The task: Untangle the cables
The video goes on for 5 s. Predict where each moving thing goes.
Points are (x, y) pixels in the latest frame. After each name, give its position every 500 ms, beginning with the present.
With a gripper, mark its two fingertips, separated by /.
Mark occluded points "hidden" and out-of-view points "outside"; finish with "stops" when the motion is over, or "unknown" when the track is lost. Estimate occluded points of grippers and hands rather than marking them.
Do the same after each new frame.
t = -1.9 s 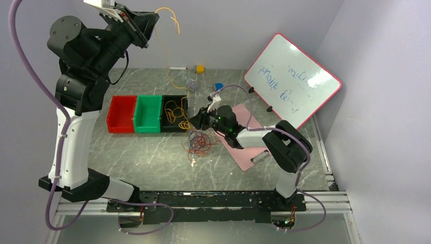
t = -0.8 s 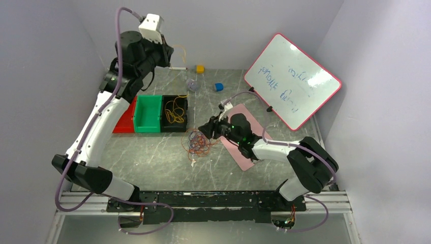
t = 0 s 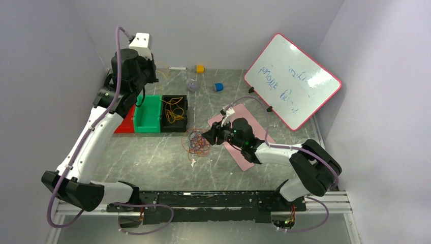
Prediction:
robot's left gripper: (155, 66)/(155, 66) (155, 77)/(155, 77) (163, 83)/(164, 83) (152, 80)/(152, 80) (157, 80)/(157, 80) (171, 81)/(171, 81) (167, 98)/(167, 98) (170, 105)/(170, 105) (173, 111)/(174, 111) (162, 93)/(175, 93) (166, 119)/(178, 119)
robot's right gripper: (202, 134)/(208, 131) (202, 136)/(208, 132) (203, 138)/(209, 135) (204, 139)/(209, 136) (204, 140)/(209, 137) (203, 140)/(209, 137) (203, 141)/(209, 138) (203, 141)/(209, 138) (203, 141)/(209, 138) (210, 137)/(218, 134) (216, 136)/(225, 134)

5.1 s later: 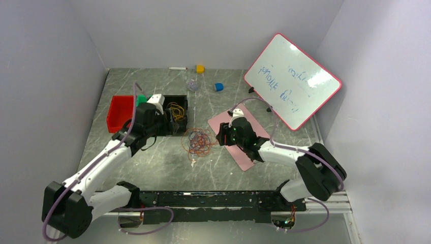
orange cable: (200, 144) (200, 143) (202, 142) (206, 136) (222, 114) (237, 92) (248, 82) (233, 88) (204, 99) (200, 105) (197, 107)
robot's left gripper: (167, 126)/(178, 125) (169, 130)/(180, 129) (176, 125)/(186, 125) (193, 128)/(202, 129) (204, 138)/(212, 139) (206, 138)/(213, 139) (206, 138)/(211, 139) (200, 128)/(209, 130) (178, 116)/(190, 121) (176, 99)/(190, 110) (194, 93)/(206, 104)
robot's right gripper: (217, 136)/(226, 134) (216, 136)/(218, 136) (219, 122)/(219, 122) (220, 121)/(220, 121) (223, 109)/(223, 109) (238, 83)/(238, 83) (262, 60)/(262, 60) (236, 67)/(236, 67) (211, 77)/(211, 77) (198, 84)/(198, 84) (193, 88)/(193, 88)

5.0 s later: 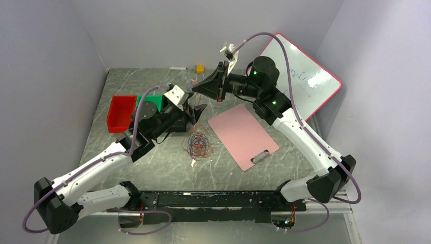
orange cable: (197, 107) (188, 107) (167, 108) (152, 108) (138, 107) (128, 108) (128, 111) (130, 108) (123, 111) (121, 116) (121, 117)
robot's left gripper: (194, 93)/(206, 104) (199, 98)/(199, 99) (160, 85)/(160, 85) (133, 85)/(133, 85) (133, 82)/(133, 82) (131, 82)/(132, 82) (142, 89)/(142, 89) (129, 78)/(129, 78) (115, 86)/(116, 86) (120, 100)/(123, 100) (115, 99)/(125, 97)
robot's right gripper: (193, 88)/(193, 88) (200, 83)/(200, 83) (208, 91)/(216, 86) (212, 104)/(220, 100) (213, 111)/(220, 106) (212, 113)/(219, 108) (210, 115)/(217, 110) stops

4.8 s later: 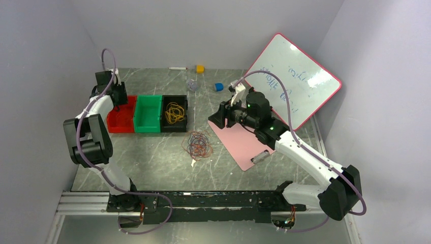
orange cable: (199, 146) (199, 146) (199, 146) (199, 146) (199, 146) (199, 146) (199, 146) (199, 146) (205, 142) (210, 140) (213, 138)
purple and orange cable bundle: (198, 144) (198, 144) (198, 144) (198, 144) (198, 144) (198, 144) (198, 144) (198, 144) (206, 143) (211, 145) (215, 149)
robot's left gripper: (117, 102)/(126, 101) (119, 89)/(130, 87) (174, 123)/(184, 124) (186, 134)/(196, 136) (188, 132)/(198, 135) (187, 134)/(197, 137) (182, 141)/(190, 143) (186, 141)/(186, 141) (199, 130)/(199, 130) (214, 127)/(214, 127) (217, 118)/(218, 118)
robot's right gripper: (209, 118)/(216, 113) (212, 116)/(220, 112) (214, 128)/(222, 125) (214, 131)/(222, 129) (216, 128)/(225, 127) (216, 127)/(224, 126) (215, 129)/(224, 127) (215, 128)/(223, 126) (213, 127)/(222, 124) (213, 126)/(223, 122) (211, 124)/(220, 119)

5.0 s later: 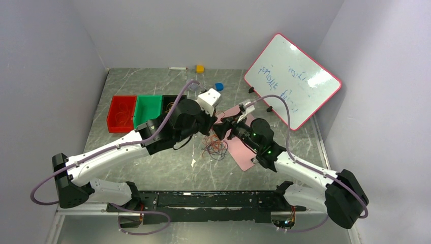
orange cable: (213, 137) (212, 132) (218, 99) (220, 87) (198, 67) (181, 54) (173, 63) (136, 61) (127, 70) (119, 79) (115, 75)
robot's left gripper: (217, 118)/(218, 118) (218, 109)/(219, 109) (212, 73)/(213, 73) (210, 53)/(211, 53) (190, 22)/(190, 22) outside (145, 9)/(145, 9) (109, 20)/(109, 20) (94, 47)/(94, 47) (90, 52)/(90, 52) (82, 35)/(82, 35)
robot's right gripper: (211, 124)/(220, 119) (205, 132)/(211, 128) (208, 141)/(211, 140) (212, 146)/(213, 146) (212, 148)/(215, 147) (211, 148)/(216, 146) (208, 142)/(215, 139) (206, 134)/(213, 130) (203, 127)/(212, 122) stops

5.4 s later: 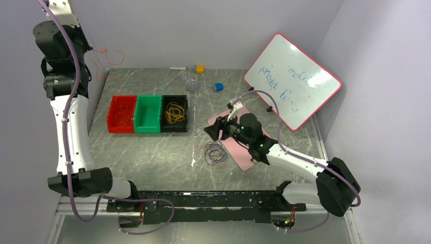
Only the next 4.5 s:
orange cable: (108, 65) (117, 91) (119, 103) (122, 108) (121, 111) stops
robot's left gripper: (77, 30)/(77, 30) (95, 71)/(96, 71) (98, 76)/(99, 76) (104, 89)/(105, 88) (97, 95)/(97, 94) (112, 102)/(112, 102) (124, 108)/(124, 108) (124, 110)/(126, 110) (108, 91)/(117, 88) (148, 105)/(158, 103)
robot's right gripper: (205, 128)/(214, 124) (207, 131)/(215, 126) (206, 132)/(215, 127) (206, 132)/(215, 128) (207, 132)/(216, 128) (208, 132)/(217, 128) (210, 131)/(219, 126) (210, 131)/(219, 126) (214, 130)/(223, 126) (219, 133)/(229, 130)

